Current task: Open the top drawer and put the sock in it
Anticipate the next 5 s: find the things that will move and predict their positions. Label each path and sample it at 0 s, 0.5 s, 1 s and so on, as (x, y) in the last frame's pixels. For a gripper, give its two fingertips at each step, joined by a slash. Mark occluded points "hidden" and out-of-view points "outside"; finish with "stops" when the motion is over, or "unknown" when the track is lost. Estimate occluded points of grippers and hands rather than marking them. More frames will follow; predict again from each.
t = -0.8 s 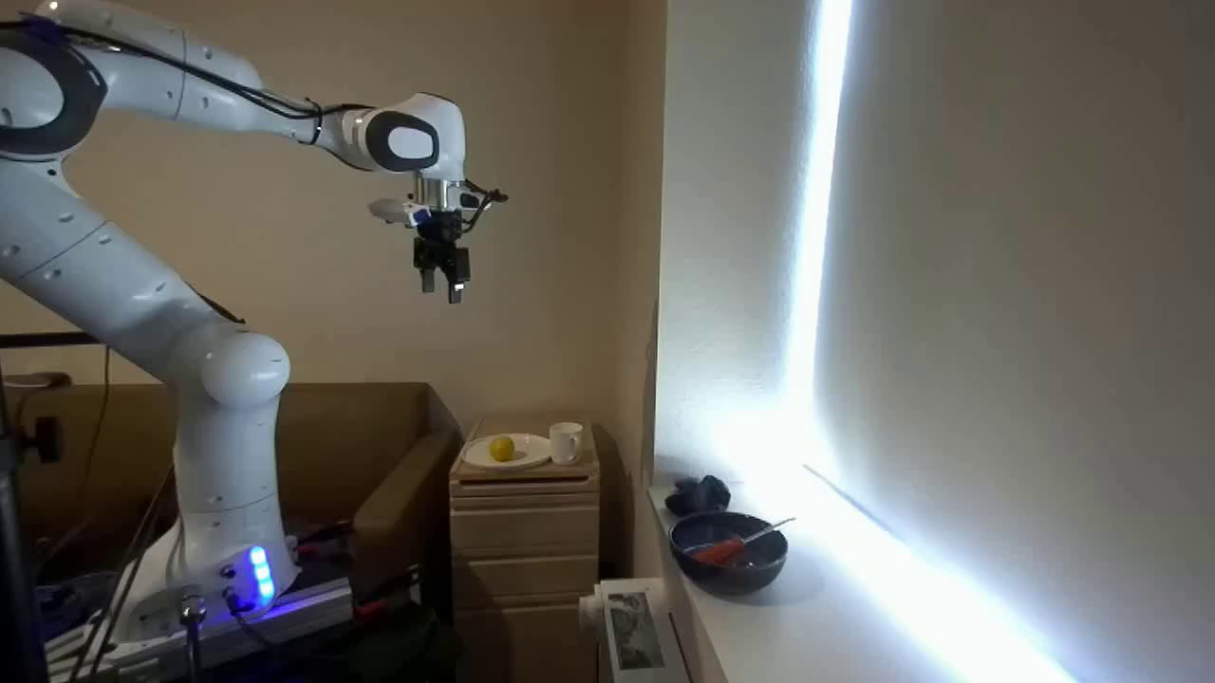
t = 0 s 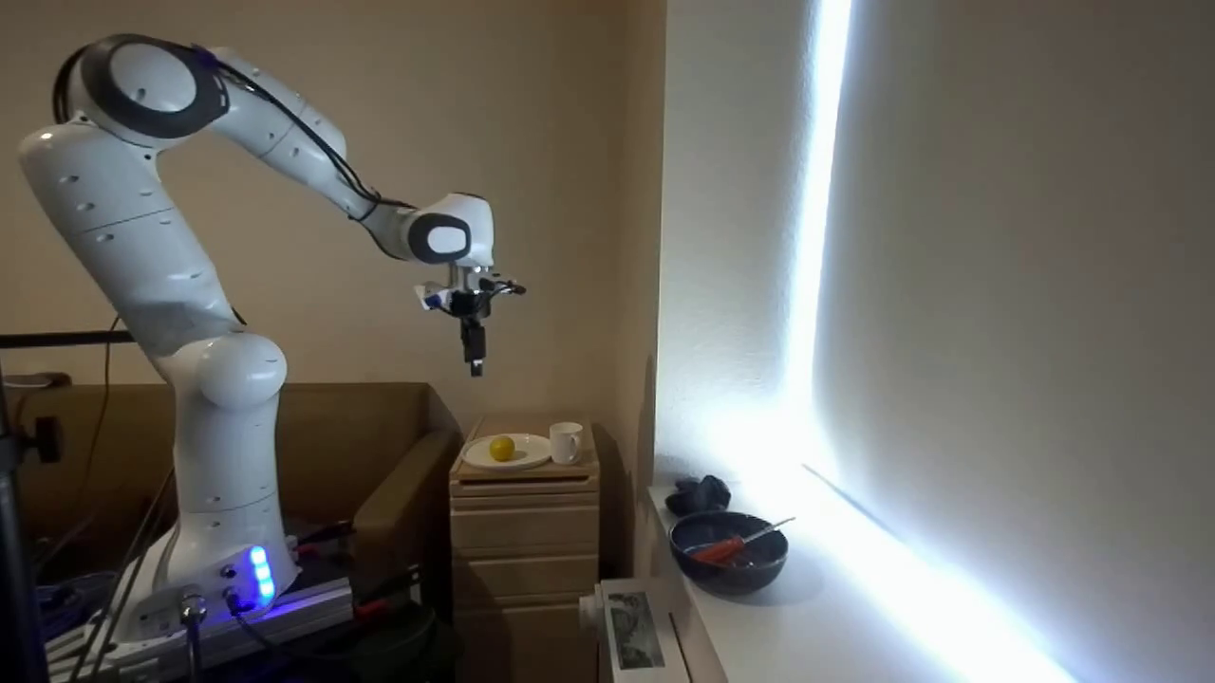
gripper: (479, 376)/(471, 364) (482, 424)/(484, 406) (488, 428)/(493, 410) (497, 458)/(502, 438) (497, 467)/(502, 447) (503, 472)/(511, 450) (520, 490)/(528, 466) (527, 488)/(534, 464) (525, 499)/(532, 476) (528, 509)/(535, 485) (533, 509)/(540, 485)

